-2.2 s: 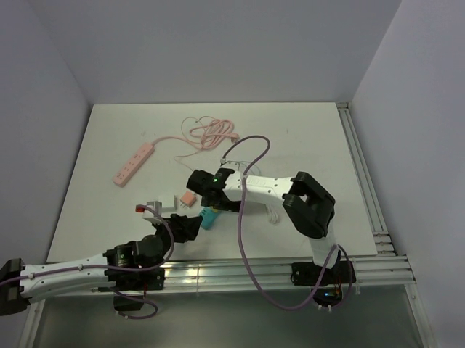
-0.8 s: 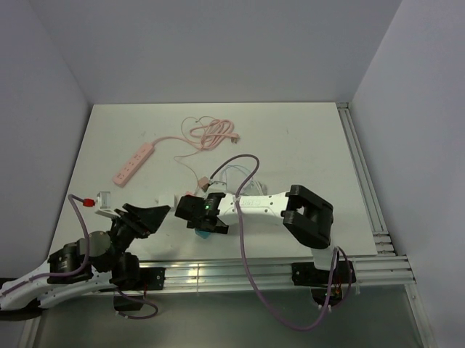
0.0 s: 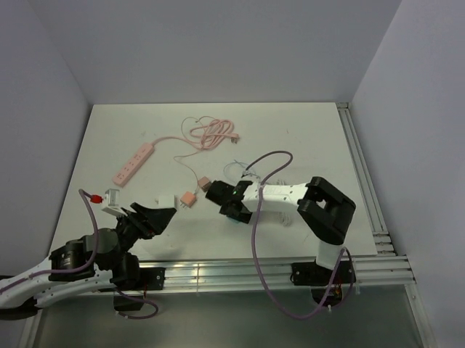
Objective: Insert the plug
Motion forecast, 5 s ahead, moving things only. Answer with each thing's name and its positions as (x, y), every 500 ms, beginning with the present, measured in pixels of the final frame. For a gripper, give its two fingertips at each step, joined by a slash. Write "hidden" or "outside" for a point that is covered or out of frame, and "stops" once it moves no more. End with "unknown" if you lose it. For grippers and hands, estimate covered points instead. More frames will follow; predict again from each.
teal power strip with yellow plug: (246, 207) (288, 176) (294, 172) stops
pink power strip: (134, 164) (134, 164) hidden hidden (134, 164) (138, 165) (159, 170) (198, 175) (254, 191) (249, 195) (250, 195)
salmon charger with thin cable: (188, 199) (188, 199) (188, 199) (188, 199) (188, 199) (188, 199) (188, 199) (189, 199) hidden hidden (219, 196)
brownish-pink plug adapter: (205, 184) (205, 184) (205, 184) (205, 184) (205, 184) (205, 184) (205, 184) (205, 184) hidden (275, 197) (275, 197)
robot's left gripper: (163, 211)/(175, 208) (178, 206)/(200, 207) (165, 163)/(189, 155) (128, 159)/(153, 153) (115, 167)/(139, 167) (129, 169)/(146, 166) (156, 179)/(170, 174) (180, 183)/(194, 179) (252, 208)/(261, 205) (219, 210)/(239, 204) (205, 185)/(226, 176)
robot's right gripper: (230, 212)/(244, 217) (273, 182)/(285, 190) (267, 173)/(289, 182) (228, 204)/(250, 201) (228, 216)/(248, 210) (232, 209)/(253, 203) (230, 198)/(252, 194) (239, 187)/(262, 187) (252, 191)/(275, 191) (255, 181)/(278, 183) (254, 180)/(276, 184)

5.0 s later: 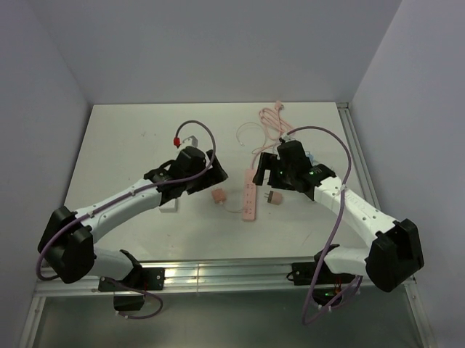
pink power strip: (250, 195) (250, 195) (250, 195) (249, 195) (234, 199) stops
salmon charger with thin cable: (219, 196) (219, 196) (219, 196) (219, 196) (211, 200) (209, 201) (209, 201) (209, 201) (208, 202) (205, 205) (213, 182)
robot's left gripper: (205, 185)/(226, 176) (181, 171)/(199, 161) (182, 179)/(199, 170) (182, 179)/(199, 171) (181, 182)/(198, 173) (182, 184)/(199, 175) (190, 184)/(203, 179) (208, 179)/(225, 186) (217, 183)/(220, 184) (211, 178)/(211, 178) (213, 150)/(213, 150)
robot's right gripper: (254, 180)/(276, 184) (244, 173)/(263, 175) (242, 174)/(262, 174) (240, 184)/(256, 182) (215, 190)/(234, 183) (231, 186)/(250, 182) (230, 191)/(230, 191) (211, 176)/(211, 176) (208, 175)/(208, 175) (221, 165)/(240, 170) (226, 189)/(246, 185)

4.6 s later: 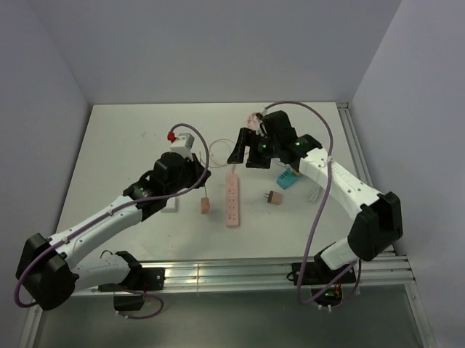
salmon charger with thin cable: (205, 206) (216, 176) (212, 178) hidden hidden (214, 182) hidden (230, 189) hidden hidden hidden
robot's left gripper: (209, 172)/(209, 172) (214, 150)/(214, 150) (216, 149)/(216, 149) (219, 153)/(219, 153) (220, 154)/(220, 154) (212, 160)/(227, 149) (184, 173)/(201, 161) (196, 199)/(202, 195) (206, 205)/(212, 201) (209, 205)/(215, 202) (209, 208)/(215, 205)
robot's right gripper: (228, 162)/(246, 166) (223, 188)/(244, 183) (211, 186)/(233, 180) (210, 179)/(229, 173) (211, 180)/(224, 176) (213, 180)/(221, 177) (227, 168)/(234, 168) (227, 181)/(235, 181) stops

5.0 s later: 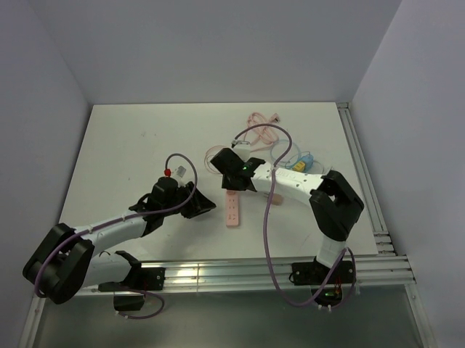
brownish-pink plug adapter: (275, 197) (275, 197) hidden hidden (275, 197) (271, 197) (249, 199) (224, 216) (222, 223) (222, 220) (219, 217)
robot's left gripper: (209, 208)/(215, 205) (210, 215)/(214, 212) (208, 213)/(213, 210) (201, 211)/(208, 206) (198, 207)/(205, 204) (199, 207)/(205, 204) (205, 196)/(216, 193) (212, 211)/(218, 208) (222, 219)/(224, 218) (219, 218)/(221, 218) (217, 216)/(218, 218)
robot's right gripper: (228, 184)/(236, 184) (227, 188)/(235, 189) (227, 188)/(235, 189) (222, 184)/(248, 183) (271, 195)/(292, 200) (269, 196)/(282, 199) (240, 200)/(252, 197) (222, 221)/(229, 212) (218, 226)/(225, 215) (220, 227)/(228, 215) (221, 227)/(223, 220)

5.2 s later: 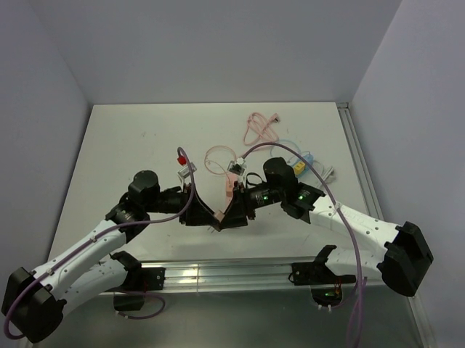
brownish-pink plug adapter: (219, 218) (223, 209) hidden hidden hidden hidden hidden hidden hidden hidden (230, 214)
robot's left gripper: (218, 219)/(219, 221) (212, 210)/(223, 217) (181, 199)/(201, 194) (179, 202)/(198, 197) (178, 203)/(197, 198) (177, 203)/(196, 198) (176, 203)/(195, 198) (173, 205)/(192, 199) (172, 207)/(192, 196) (159, 204)/(177, 186) (162, 216)/(175, 198)
robot's right gripper: (219, 226)/(220, 220) (217, 220)/(220, 217) (236, 206)/(243, 206) (234, 203)/(242, 202) (232, 210)/(240, 210) (228, 216)/(236, 216) (227, 217)/(235, 217) (228, 220)/(236, 219) (220, 219)/(239, 216) (219, 202)/(245, 199) (242, 205)/(268, 203)

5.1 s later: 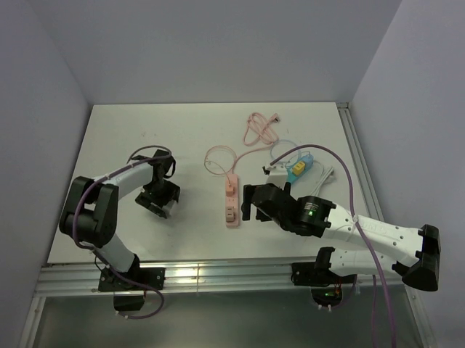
white plug adapter: (167, 207) (170, 196) (188, 192) (194, 191) (195, 190) hidden (238, 169) (237, 173) (234, 175) (226, 175) (206, 174)
robot's left gripper: (164, 217)/(175, 202) (169, 202)/(178, 190) (192, 193)/(196, 181) (202, 197)/(205, 184) (202, 197)/(208, 181) (185, 180)/(202, 173) (218, 180)/(243, 199) (221, 175)/(239, 189) (220, 169)/(237, 183) (225, 172)/(230, 175) (199, 174)/(206, 178)
robot's right gripper: (243, 206)/(269, 204) (236, 204)/(262, 198) (204, 200)/(224, 189) (190, 191)/(209, 182) (198, 190)/(207, 188) (232, 184)/(242, 186) (236, 160)/(244, 167) (234, 166)/(242, 173) (230, 169)/(238, 176) (218, 165)/(235, 176) (232, 177)/(252, 175)

